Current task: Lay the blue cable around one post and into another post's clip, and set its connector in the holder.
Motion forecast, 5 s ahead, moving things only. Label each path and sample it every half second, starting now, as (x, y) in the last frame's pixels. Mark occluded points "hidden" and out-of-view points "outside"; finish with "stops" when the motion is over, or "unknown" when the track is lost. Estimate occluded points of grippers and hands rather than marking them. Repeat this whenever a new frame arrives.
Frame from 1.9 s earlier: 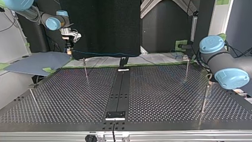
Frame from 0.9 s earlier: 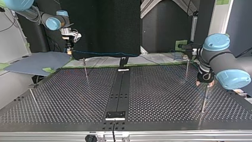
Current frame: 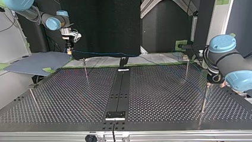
robot's left gripper: (215, 83) (221, 81) (228, 73) (226, 74) (220, 86) (219, 93) (227, 95) (226, 89) (225, 89) (223, 89) (223, 89)

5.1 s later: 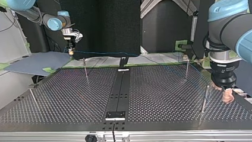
robot's left gripper: (223, 89) (222, 89) (221, 89) (221, 89) (220, 89) (220, 89) (203, 84) (178, 73) (165, 61) (150, 49) (135, 42)

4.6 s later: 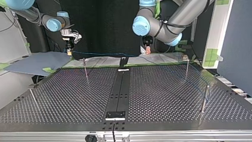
robot's left gripper: (147, 47) (132, 40) (119, 31) (98, 26) (94, 36) (93, 46) (93, 47) (100, 50) (102, 51) (106, 56) (104, 57)

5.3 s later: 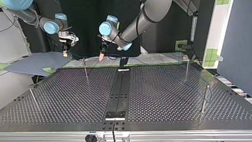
blue cable: (160, 69) (160, 69) (159, 71) (158, 73) (157, 75) (157, 77) (157, 76) (157, 74) stops
robot's left gripper: (102, 56) (102, 56) (103, 56) (105, 60) (105, 61) (105, 65) (104, 63) (101, 58) (97, 57) stops
robot's right gripper: (67, 53) (65, 55) (63, 56) (61, 58) (60, 60) stops

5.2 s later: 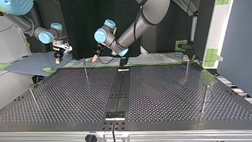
robot's left gripper: (96, 57) (97, 57) (97, 57) (99, 59) (102, 60) (106, 58) (112, 54) (118, 50) (134, 50) (145, 53) (157, 52)

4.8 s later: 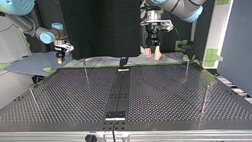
robot's left gripper: (153, 52) (163, 51) (173, 66) (194, 69) (202, 76) (220, 86) (215, 89) (210, 88) (206, 88) (206, 91) (206, 92)

